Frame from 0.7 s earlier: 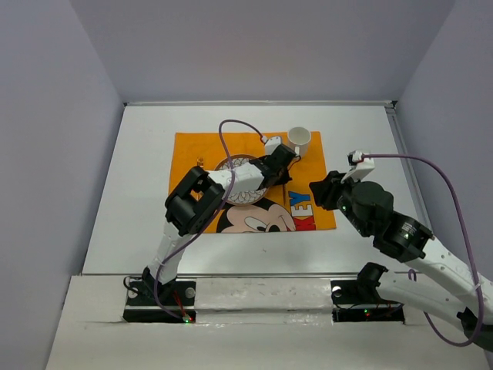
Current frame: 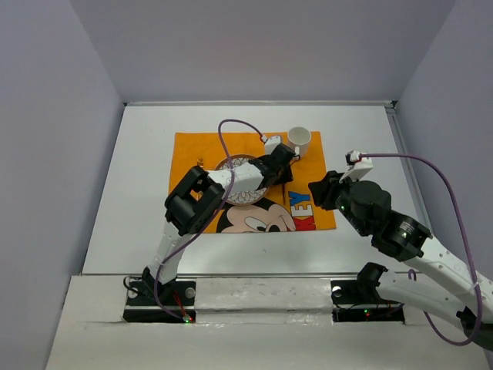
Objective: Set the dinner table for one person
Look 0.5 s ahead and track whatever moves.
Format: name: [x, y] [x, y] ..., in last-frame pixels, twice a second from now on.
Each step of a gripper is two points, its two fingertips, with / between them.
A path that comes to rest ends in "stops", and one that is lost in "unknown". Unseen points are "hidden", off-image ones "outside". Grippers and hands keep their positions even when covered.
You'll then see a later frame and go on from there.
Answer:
robot's left gripper: [280, 177]/[290, 176] [272, 156]/[296, 154]

